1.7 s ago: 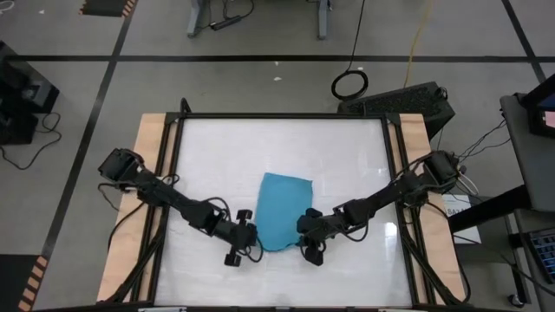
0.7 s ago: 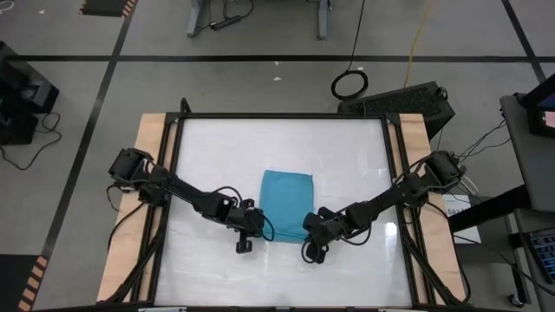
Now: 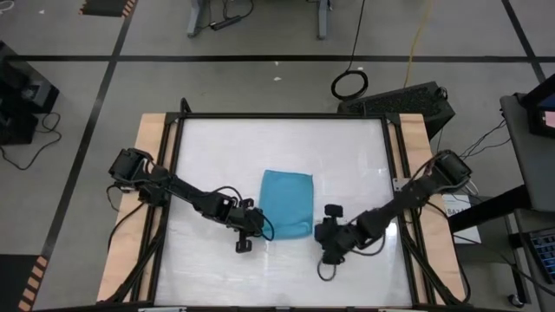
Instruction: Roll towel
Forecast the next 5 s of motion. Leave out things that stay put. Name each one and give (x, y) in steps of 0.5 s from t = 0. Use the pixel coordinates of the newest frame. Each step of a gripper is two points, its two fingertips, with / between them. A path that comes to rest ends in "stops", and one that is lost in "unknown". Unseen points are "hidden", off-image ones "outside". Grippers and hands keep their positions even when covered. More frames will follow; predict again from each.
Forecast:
turquoise towel: (286, 205) (287, 204) (288, 203) (291, 203) (294, 204) (295, 207) (296, 211) (296, 213) (296, 213) (296, 213) (300, 215)
robot's left gripper: (258, 232)/(258, 233) (259, 229)/(259, 230) (259, 228)/(259, 228) (264, 212)/(263, 219) (277, 203)/(276, 212) (275, 198)/(273, 206) (273, 199)/(272, 207) (274, 222)/(270, 231) (268, 239)/(261, 248) (271, 235)/(265, 242) (271, 240)/(271, 240)
robot's right gripper: (316, 240)/(316, 230) (308, 239)/(306, 231) (306, 232)/(305, 225) (310, 236)/(310, 235) (311, 239)/(311, 239) (313, 245)/(313, 245) (315, 249)/(315, 248) stops

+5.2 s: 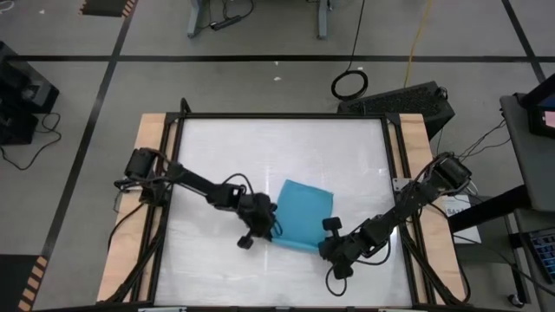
turquoise towel: (303, 216) (304, 217) (306, 217) (308, 216) (308, 213) (309, 211) stops
robot's left gripper: (272, 242)/(271, 242) (275, 240)/(275, 241) (279, 237)/(279, 237) (281, 231)/(281, 231) (281, 230)/(281, 230) (283, 227)/(283, 230) (285, 227)/(282, 234) (284, 242)/(278, 248) (289, 239)/(283, 245) (292, 231)/(287, 237) (289, 227)/(285, 232)
robot's right gripper: (322, 252)/(322, 252) (324, 255)/(324, 253) (329, 259)/(327, 250) (321, 261)/(317, 253) (318, 254)/(315, 247) (321, 251)/(320, 244) (324, 247)/(324, 240) stops

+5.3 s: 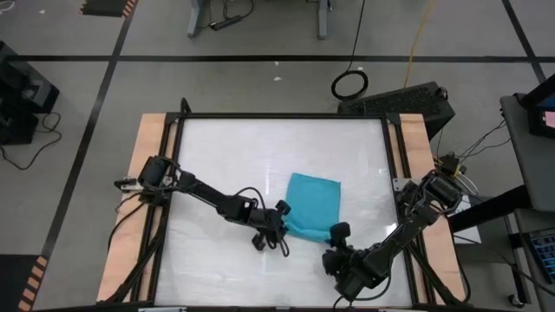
turquoise towel: (312, 208) (311, 208) (308, 211) (305, 218) (302, 221) (301, 224) stops
robot's left gripper: (285, 229)/(284, 230) (283, 232)/(283, 232) (279, 239)/(279, 240) (275, 248)/(275, 248) (274, 250)/(274, 250) (274, 249)/(274, 249) (276, 246)/(276, 246) (275, 247)/(275, 247) (274, 249)/(274, 249) (271, 250)/(270, 251) (273, 244)/(266, 255)
robot's right gripper: (327, 249)/(326, 241) (330, 244)/(329, 234) (332, 237)/(332, 237) (330, 250)/(330, 250) (329, 250)/(330, 247) (327, 253)/(326, 239) (322, 257)/(319, 245) (318, 247)/(318, 246) (318, 252)/(318, 252) (315, 255)/(315, 255) (315, 256)/(316, 256)

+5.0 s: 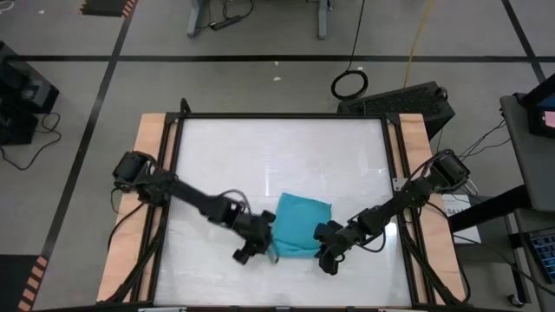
robot's left gripper: (273, 244)/(266, 255) (277, 245)/(269, 255) (277, 247)/(273, 253) (276, 254)/(276, 255) (278, 245)/(278, 246) (278, 241)/(278, 242) (279, 239)/(278, 239) (280, 236)/(279, 236) (285, 229)/(282, 238) (279, 240)/(271, 250) (284, 233)/(278, 242)
robot's right gripper: (315, 256)/(316, 256) (315, 256)/(315, 256) (314, 256)/(314, 256) (320, 264)/(320, 262) (327, 267)/(326, 255) (330, 258)/(328, 246) (318, 261)/(316, 251) (321, 253)/(320, 242) (323, 253)/(322, 243) (324, 251)/(324, 246) (324, 249)/(324, 249)

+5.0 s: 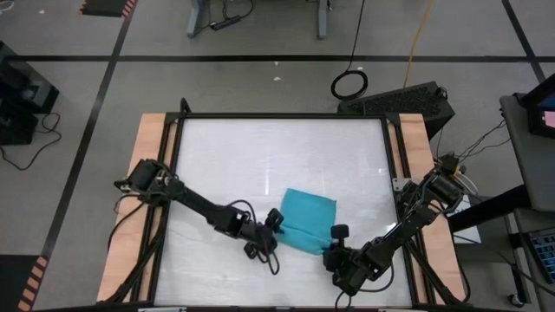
robot's left gripper: (284, 233)/(278, 242) (284, 233)/(281, 238) (278, 243)/(278, 244) (275, 246)/(275, 246) (274, 238)/(274, 239) (273, 238)/(273, 238) (274, 237)/(274, 238) (274, 237)/(274, 237) (276, 238)/(276, 238) (277, 241)/(275, 246) (280, 248)/(274, 256)
robot's right gripper: (324, 249)/(324, 249) (324, 250)/(324, 250) (325, 255)/(325, 255) (322, 256)/(322, 256) (319, 256)/(320, 254) (324, 261)/(324, 251) (326, 265)/(324, 256) (320, 258)/(319, 247) (321, 251)/(321, 251) (325, 255)/(325, 255) (322, 261)/(323, 261)

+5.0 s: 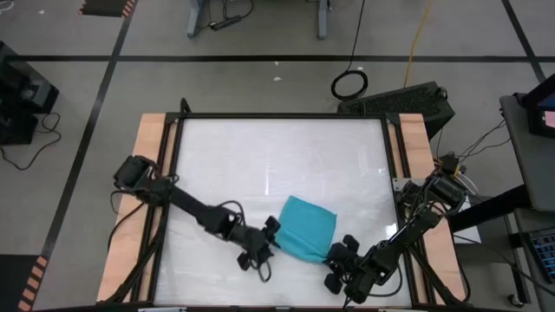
robot's left gripper: (280, 247)/(275, 255) (286, 241)/(280, 248) (291, 231)/(283, 240) (289, 234)/(281, 241) (271, 245)/(270, 246) (267, 245)/(267, 246) (272, 244)/(272, 245) (270, 243)/(270, 243) (276, 237)/(274, 241) (278, 229)/(270, 238) (278, 233)/(270, 240)
robot's right gripper: (323, 260)/(323, 260) (317, 264)/(317, 264) (317, 264)/(317, 264) (318, 266)/(318, 266) (317, 270)/(319, 263) (309, 274)/(308, 261) (303, 281)/(300, 269) (310, 267)/(309, 258) (312, 263)/(313, 254) (313, 261)/(314, 256) (315, 259)/(315, 258)

